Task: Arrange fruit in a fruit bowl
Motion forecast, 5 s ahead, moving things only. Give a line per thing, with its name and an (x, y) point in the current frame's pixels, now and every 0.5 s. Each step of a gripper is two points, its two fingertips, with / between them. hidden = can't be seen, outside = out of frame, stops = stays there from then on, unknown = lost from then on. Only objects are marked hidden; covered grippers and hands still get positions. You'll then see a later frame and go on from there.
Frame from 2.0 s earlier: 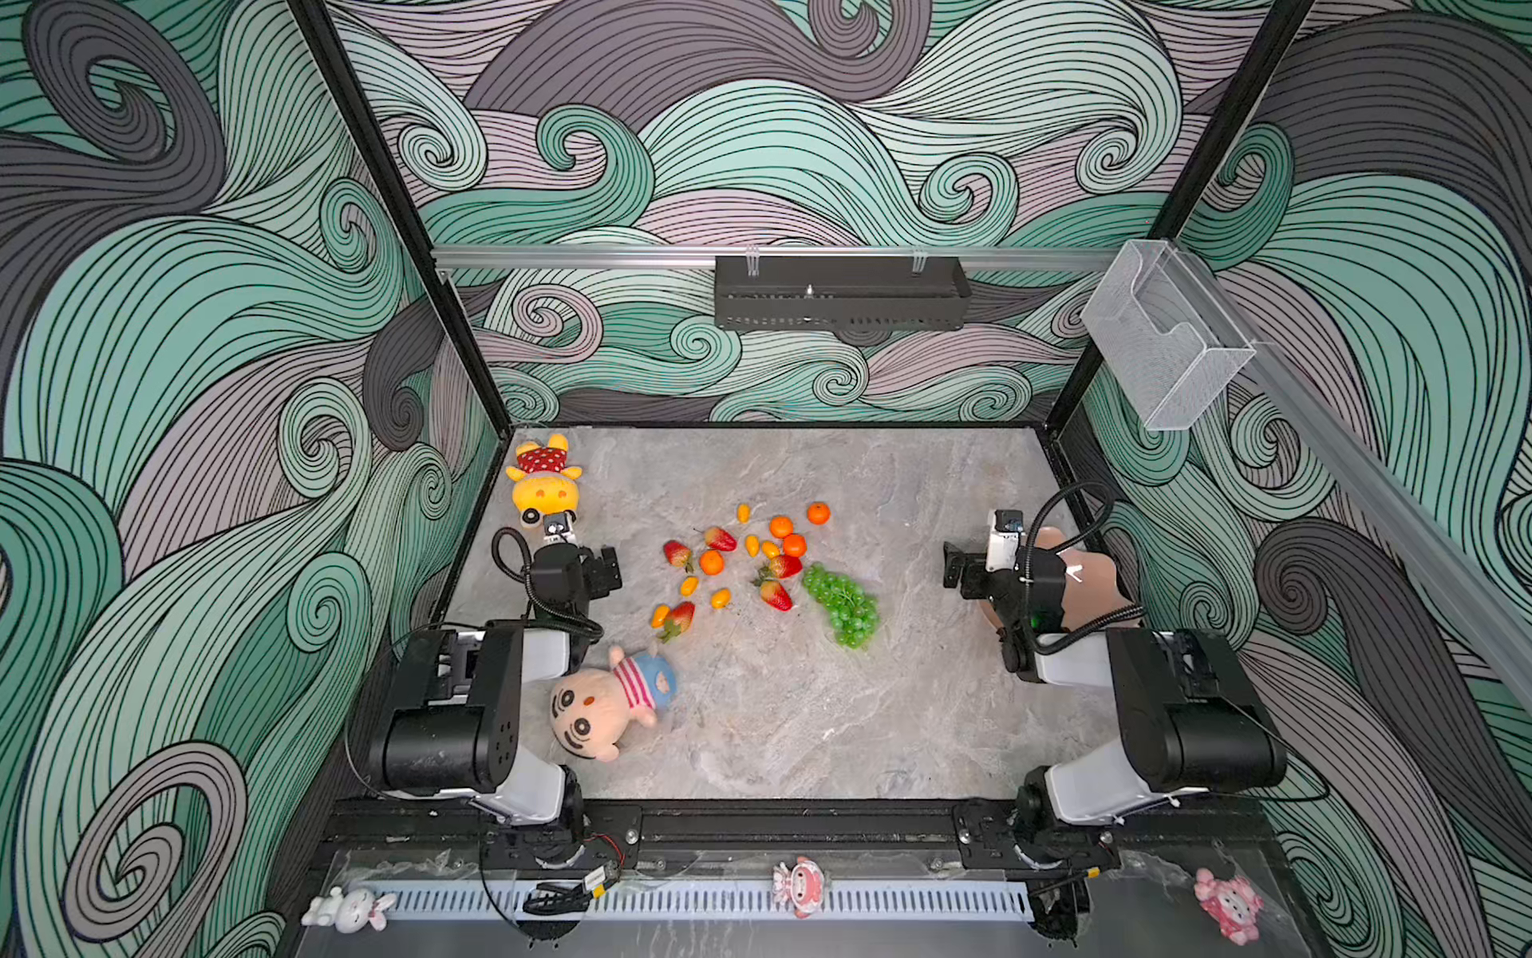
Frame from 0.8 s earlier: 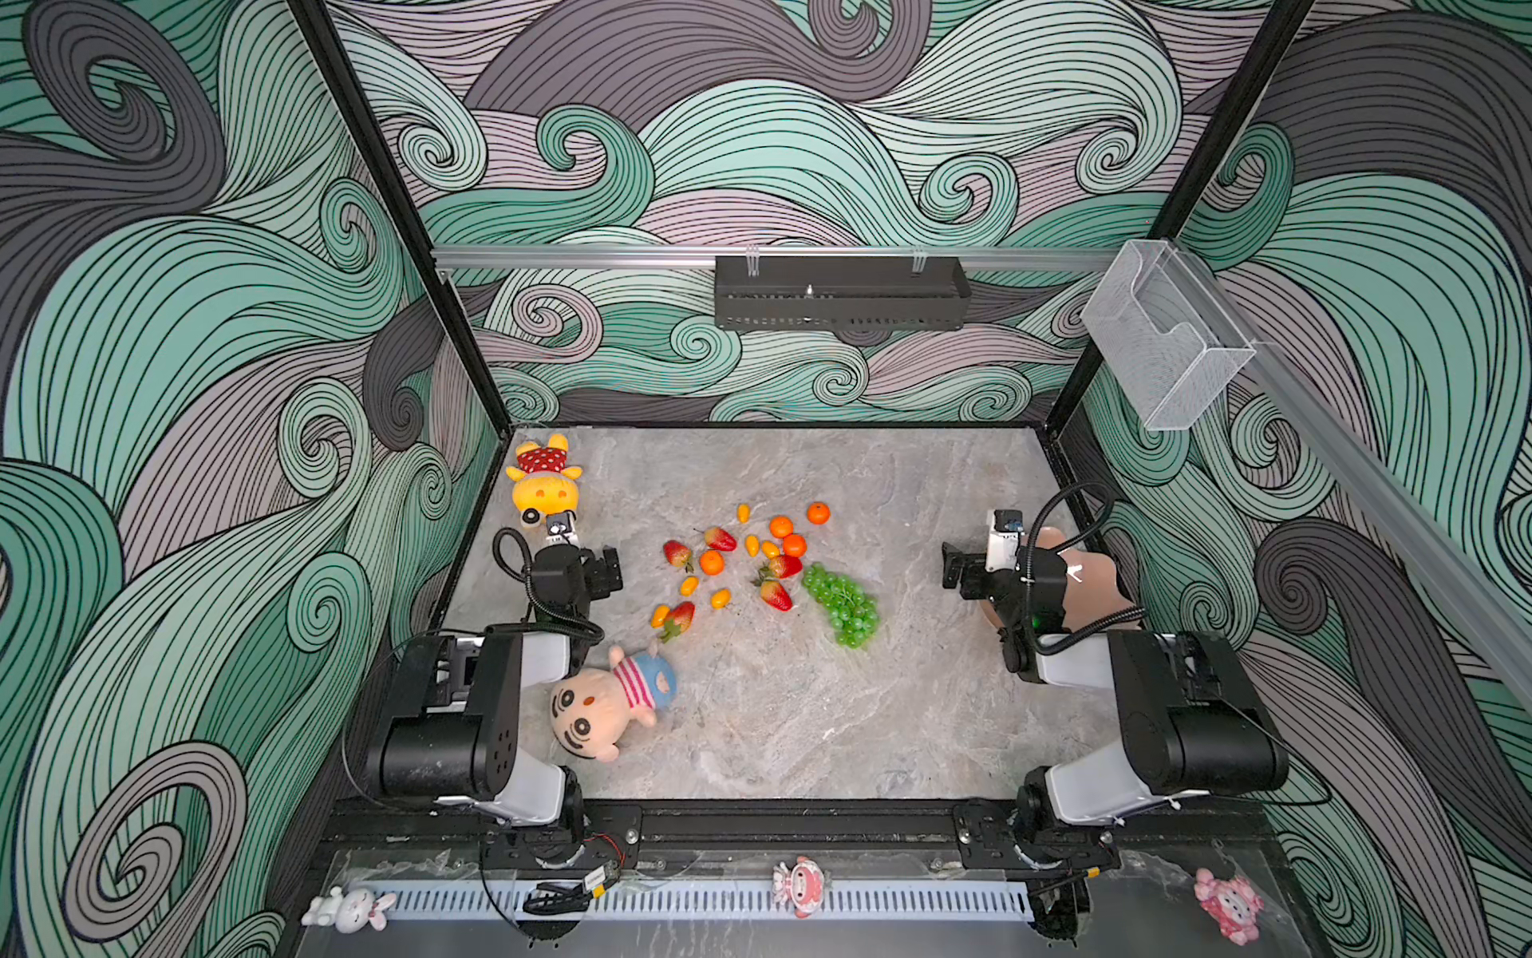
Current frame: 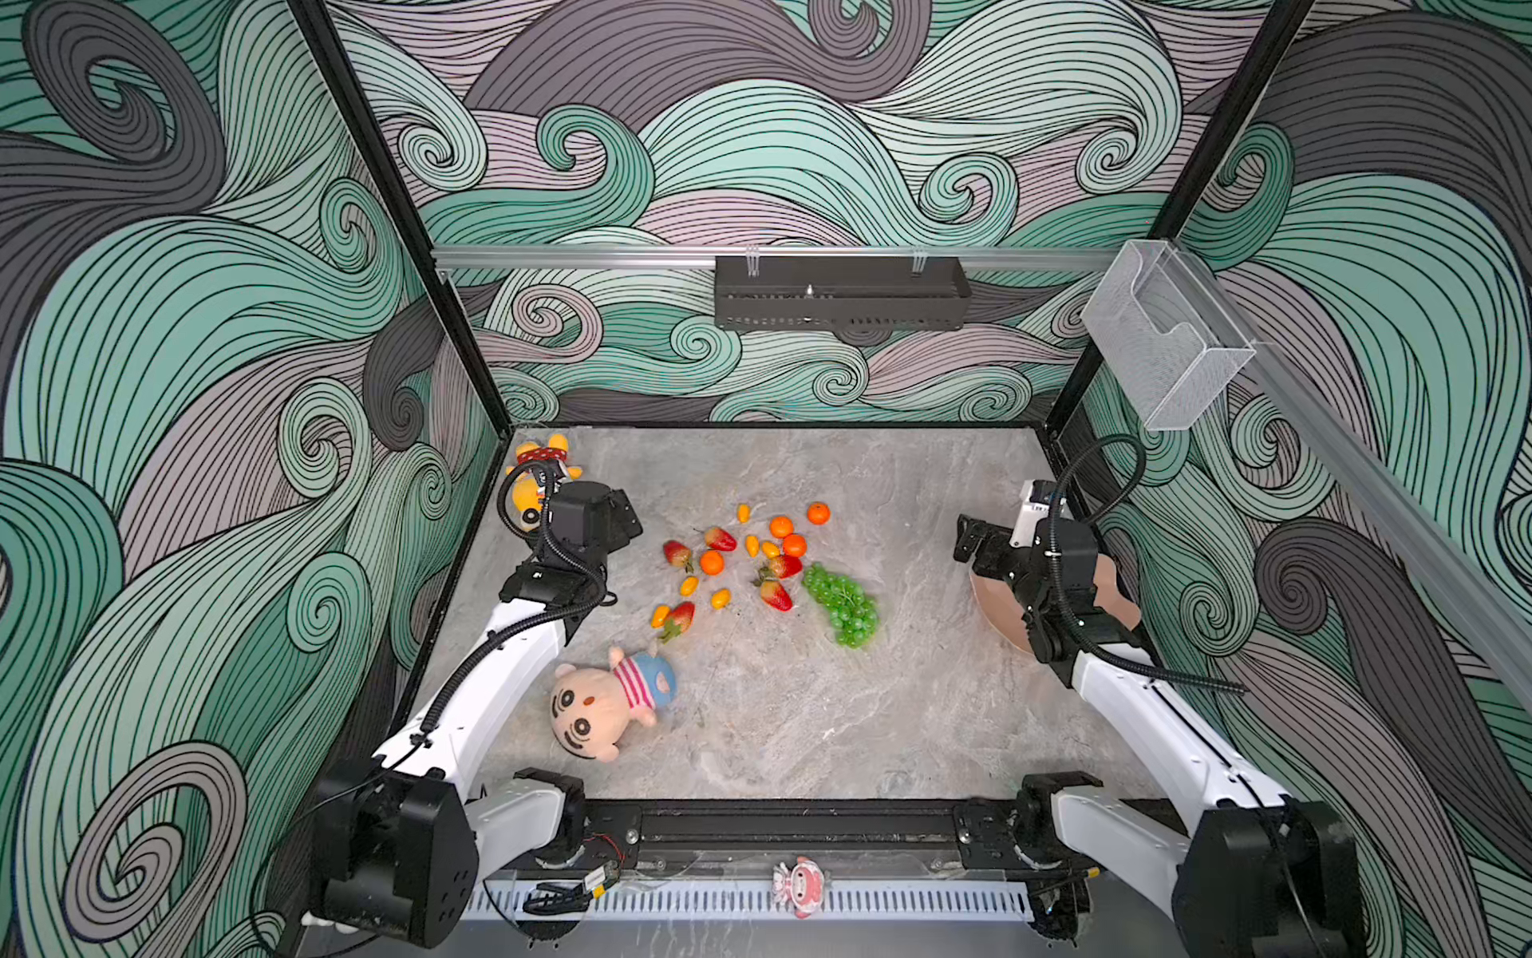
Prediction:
pink scalloped bowl: (1053, 594) (1053, 594) (1052, 594) (1050, 594) (1049, 594) (1000, 574) (934, 554) (904, 549) stops
robot's left gripper: (558, 528)/(617, 500) (660, 562)/(713, 544) (724, 575)/(772, 564) (734, 571)/(779, 554) (717, 562)/(765, 544) (691, 576)/(743, 558) (639, 603)/(698, 584) (642, 613)/(701, 596) (699, 610)/(754, 604) (782, 620)/(837, 628) (789, 611)/(843, 617)
robot's right gripper: (959, 519)/(1017, 532) (956, 559)/(1007, 580) (956, 579)/(995, 583) (962, 579)/(983, 578) (974, 579)/(978, 579) (949, 572)/(950, 571) (859, 569)/(860, 568) (830, 575)/(842, 568) (856, 578)/(884, 570) (884, 633)/(906, 636) (868, 625)/(881, 627)

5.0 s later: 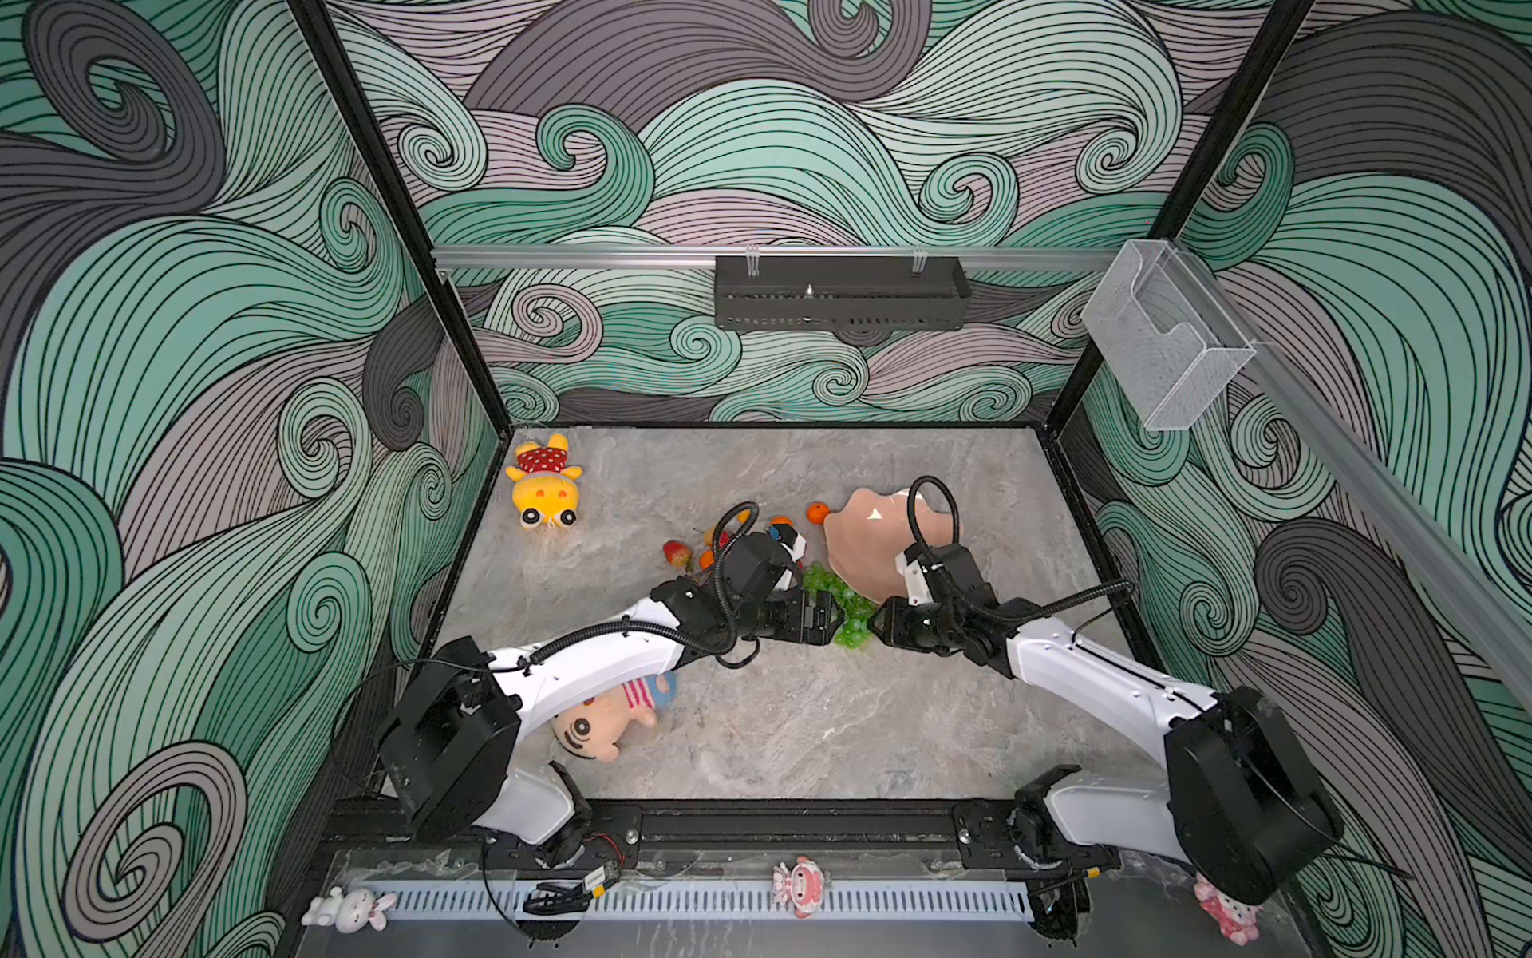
green grape bunch: (840, 604) (841, 604) (849, 619) (866, 652) (882, 597) (901, 563) (902, 555) stops
robot's left gripper: (789, 611)/(843, 617) (777, 610)/(833, 614) (756, 621)/(813, 624) (745, 611)/(803, 611) (759, 558)/(820, 564) (776, 524)/(837, 534) (786, 499)/(836, 498) (796, 502)/(837, 498) (802, 513)/(850, 518) (756, 511)/(813, 518) (669, 579)/(732, 580)
robot's right gripper: (868, 625)/(881, 627) (872, 628)/(873, 628) (869, 640)/(870, 640) (873, 620)/(873, 620) (889, 557)/(889, 557) (916, 508)/(916, 508) (916, 508)/(916, 508) (923, 506)/(924, 507) (935, 499)/(937, 500) (943, 490)/(971, 499) (863, 549)/(889, 544)

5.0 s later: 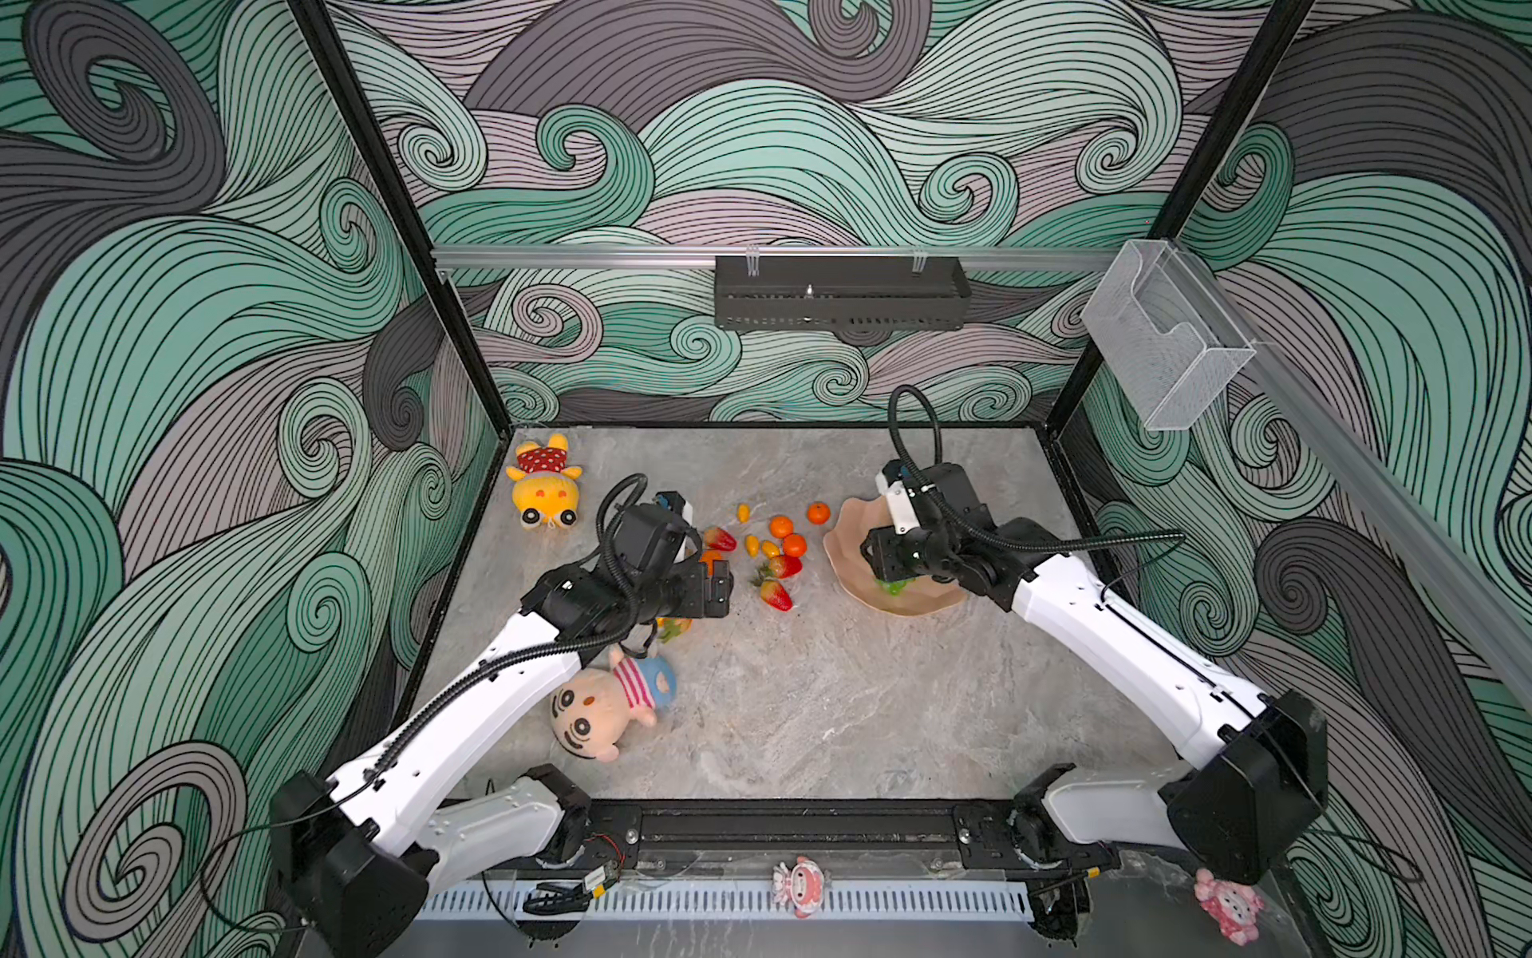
red strawberry: (773, 592) (773, 592) (773, 592) (773, 592) (773, 592) (773, 592) (776, 594) (780, 594) (804, 584) (876, 583) (937, 567)
robot's left gripper: (669, 579)/(732, 580) (616, 608)/(680, 594) (603, 620)/(659, 592) (597, 625)/(645, 587) (596, 626)/(642, 586) (597, 628)/(642, 588) (596, 628)/(642, 589) (598, 625)/(644, 588) (620, 612)/(663, 580) (667, 605)/(715, 584) (718, 586)/(770, 574)
robot's right gripper: (863, 549)/(889, 544) (784, 579)/(806, 565) (756, 584)/(776, 567) (747, 585)/(767, 566) (752, 587)/(768, 569) (755, 588)/(767, 575) (758, 586)/(762, 581) (759, 587)/(759, 587) (775, 571)/(775, 571) (857, 563)/(857, 563) (925, 544)/(925, 544)

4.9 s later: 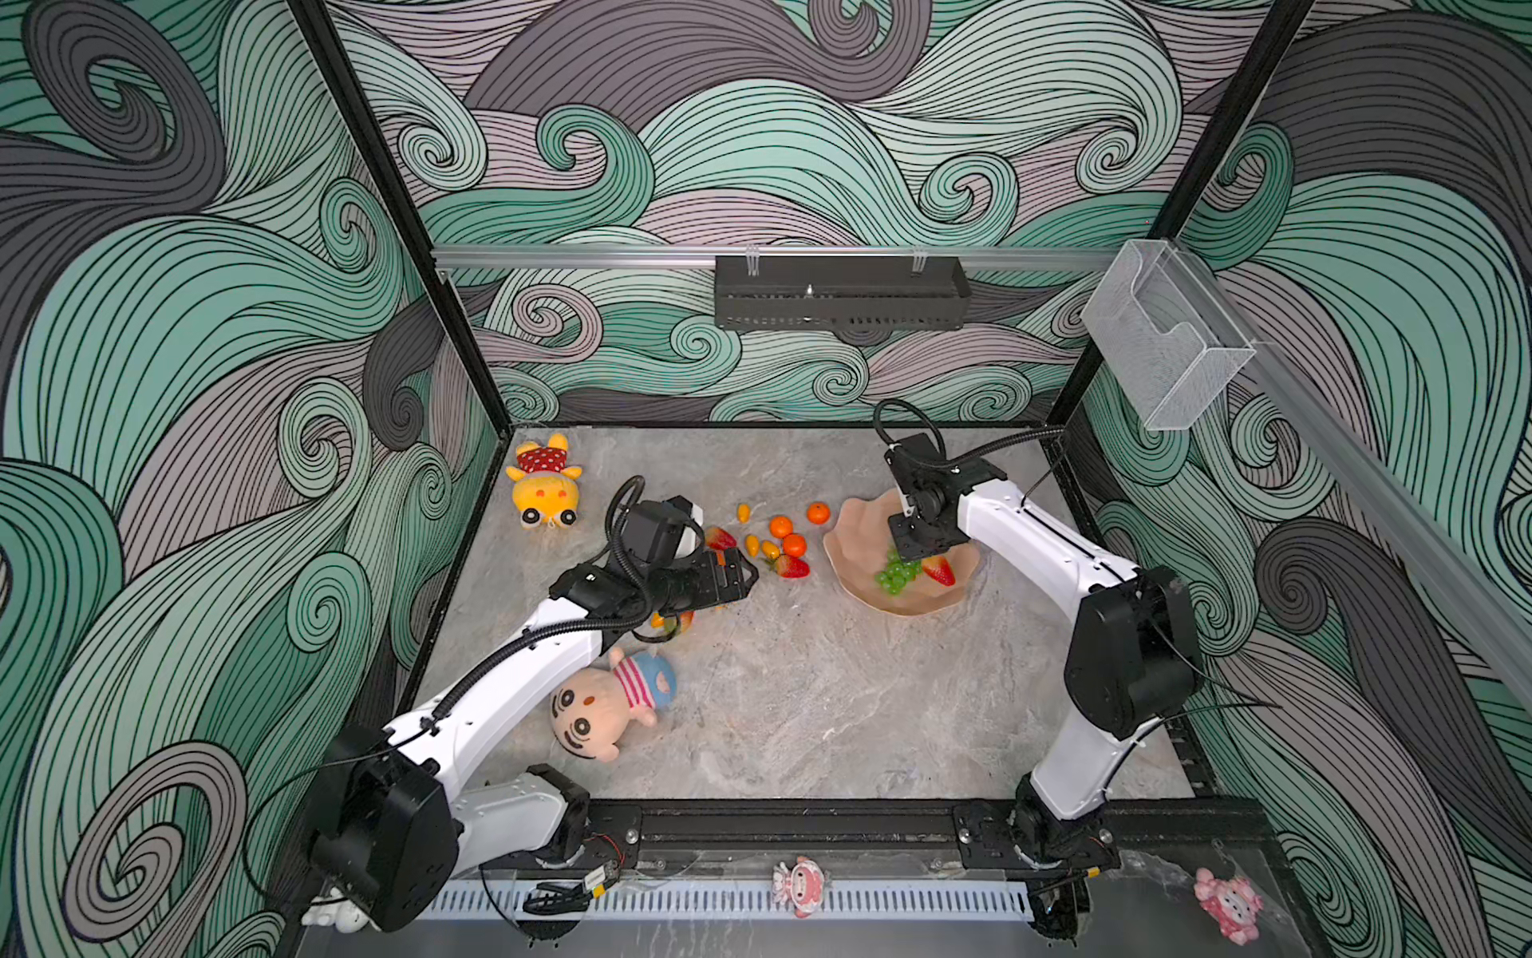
robot's left gripper: (706, 589)/(758, 575) (764, 601)/(820, 602) (772, 603)/(830, 608) (750, 601)/(809, 606) (697, 624)/(757, 625) (660, 605)/(717, 591) (637, 608)/(684, 578) (625, 608)/(662, 570) stops
robot's right gripper: (919, 546)/(919, 546) (939, 546)/(940, 546) (926, 548)/(938, 546) (919, 536)/(949, 534) (874, 556)/(903, 550) (796, 563)/(819, 550) (764, 571)/(780, 556) stops

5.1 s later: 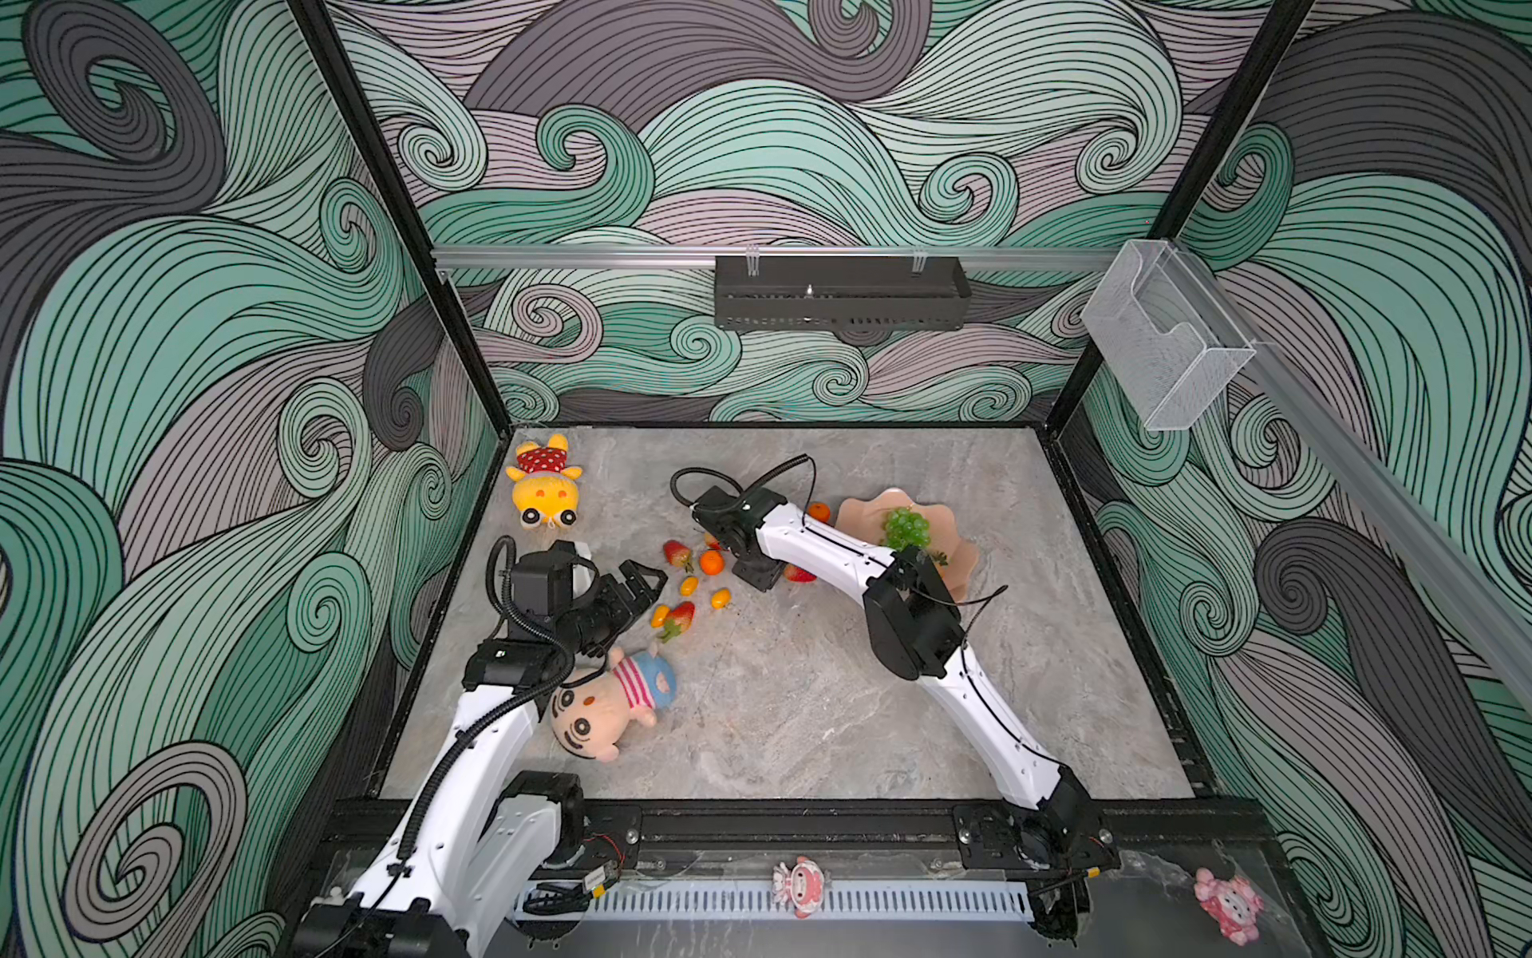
red strawberry: (795, 570) (792, 572) (780, 584) (824, 589) (878, 589) (913, 589) stops
robot's left gripper: (629, 613)/(665, 575) (633, 615)/(669, 578) (644, 620)/(682, 587) (676, 631)/(718, 606) (728, 610)/(774, 596) (777, 615)/(827, 610) (780, 622)/(831, 618) (780, 620)/(831, 617) (738, 599)/(793, 593) (670, 597)/(723, 578) (627, 599)/(673, 569)
robot's right gripper: (775, 567)/(778, 562) (774, 568)/(774, 568) (776, 566)/(777, 566) (805, 573)/(805, 573) (880, 564)/(880, 564) (912, 566)/(912, 566) (918, 580)/(920, 580) (917, 573)/(940, 567) (864, 554)/(887, 548) (764, 550)/(783, 540) (721, 537)/(736, 527)

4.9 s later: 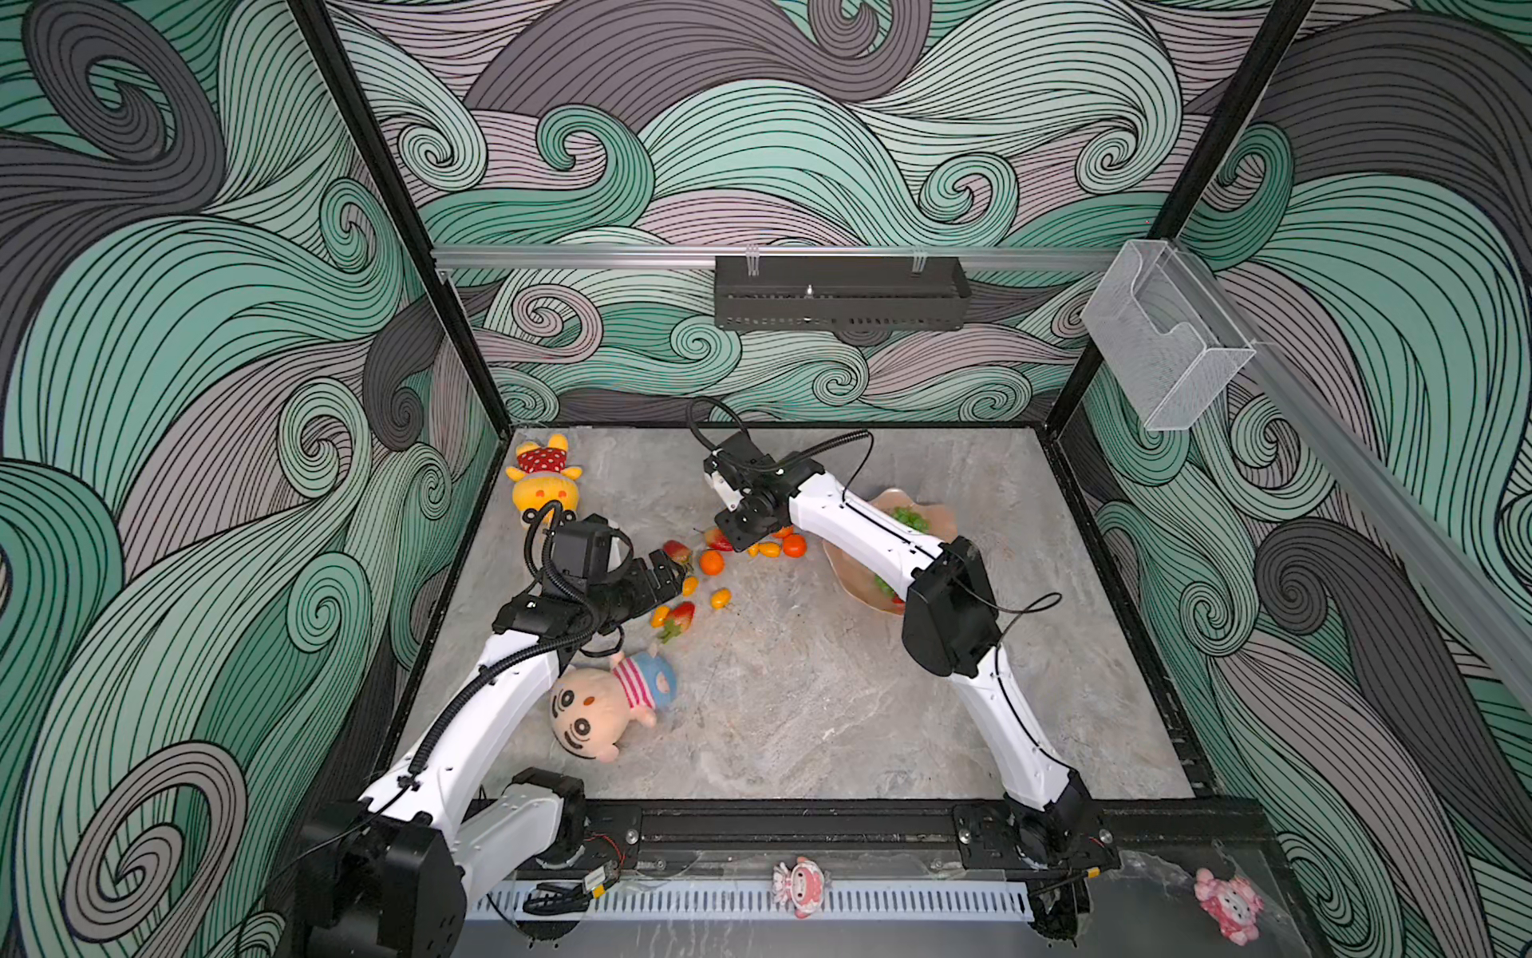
red strawberry: (718, 539) (718, 539) (723, 541) (723, 541) (726, 545) (729, 544) (730, 541) (752, 555) (843, 565) (931, 561) (951, 560)
robot's left gripper: (635, 599)/(684, 571) (615, 599)/(656, 563) (620, 603)/(661, 566) (626, 609)/(665, 571) (626, 609)/(665, 571) (626, 609)/(665, 571) (632, 605)/(670, 570) (658, 606)/(698, 578) (715, 601)/(761, 583) (800, 589)/(850, 582) (831, 595)/(883, 593)
robot's right gripper: (730, 538)/(746, 527) (704, 542)/(718, 530) (691, 542)/(709, 526) (697, 536)/(713, 520) (702, 536)/(712, 526) (709, 530)/(709, 529) (716, 520)/(716, 520) (739, 523)/(739, 523) (836, 536)/(836, 536) (939, 530)/(939, 530) (953, 536)/(954, 536)

